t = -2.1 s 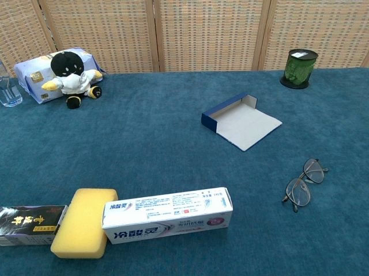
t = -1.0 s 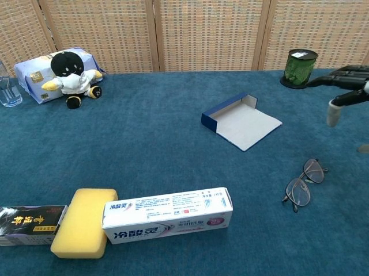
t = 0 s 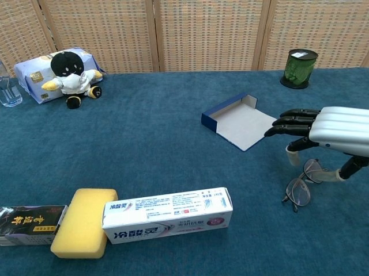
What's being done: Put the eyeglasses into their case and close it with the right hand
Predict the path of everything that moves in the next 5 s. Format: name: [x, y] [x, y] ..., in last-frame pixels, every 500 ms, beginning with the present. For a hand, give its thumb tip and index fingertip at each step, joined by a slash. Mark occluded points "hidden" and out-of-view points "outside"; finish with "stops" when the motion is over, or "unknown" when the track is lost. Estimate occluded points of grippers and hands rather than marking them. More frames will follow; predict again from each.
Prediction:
thin-rimmed eyeglasses: [305, 183] [305, 183] [305, 183] [309, 184] [300, 167] [283, 122] [265, 96] [258, 100] [244, 110] [237, 112] [233, 114]
right five-fingered robot hand: [313, 175]/[296, 164] [308, 179]/[292, 169] [308, 182]/[302, 175] [309, 181]/[306, 177] [302, 164]/[299, 160] [284, 119]/[282, 115] [268, 93]/[266, 89] [259, 97]/[258, 93] [245, 107]/[243, 103] [243, 112]/[235, 104] [246, 113]/[225, 99]

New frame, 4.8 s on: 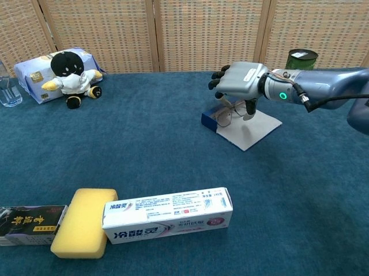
thin-rimmed eyeglasses: [233, 113] [234, 114] [234, 114] [234, 114] [241, 117] [262, 124] [276, 129] stops
blue folding glasses case: [240, 121] [240, 121] [240, 121] [240, 121] [249, 125] [269, 133] [281, 140] stops
right five-fingered robot hand: [244, 119]/[230, 106] [248, 103]/[217, 87] [231, 89]/[210, 89] [222, 87]/[209, 96] [234, 97]/[224, 106] [261, 101]/[253, 110] [283, 102]/[273, 109] [288, 106]/[264, 75] [281, 150]/[254, 118] [272, 155]/[250, 133] [272, 164]/[251, 142]

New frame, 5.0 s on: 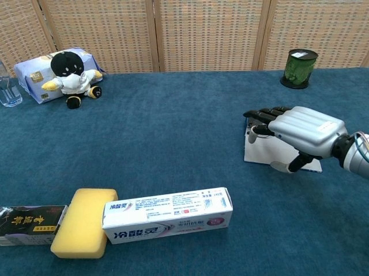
thin-rimmed eyeglasses: [278, 131] [278, 131] [278, 131] [278, 128] [278, 126] [279, 127] hidden [276, 157] [276, 163] hidden hidden
blue folding glasses case: [282, 142] [282, 142] [282, 142] [282, 135] [282, 128] [282, 131] [280, 137] [280, 149] [279, 159] [274, 162] [269, 161]
right five-fingered robot hand: [272, 164]/[251, 142] [273, 169]/[253, 147] [273, 168]/[254, 147] [273, 156]/[257, 142] [274, 143]/[262, 132] [277, 139]/[269, 127] [279, 141]/[271, 130] [288, 141]/[278, 135] [286, 147]/[276, 141] [276, 150]/[265, 144] [270, 152]/[251, 140]

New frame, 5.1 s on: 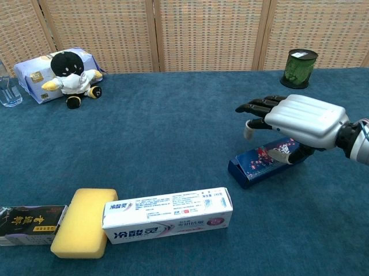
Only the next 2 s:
right five-fingered robot hand: [269, 152]/[248, 139] [271, 158]/[232, 111] [284, 172]/[233, 127] [277, 172]/[239, 142] [272, 169]/[247, 149]

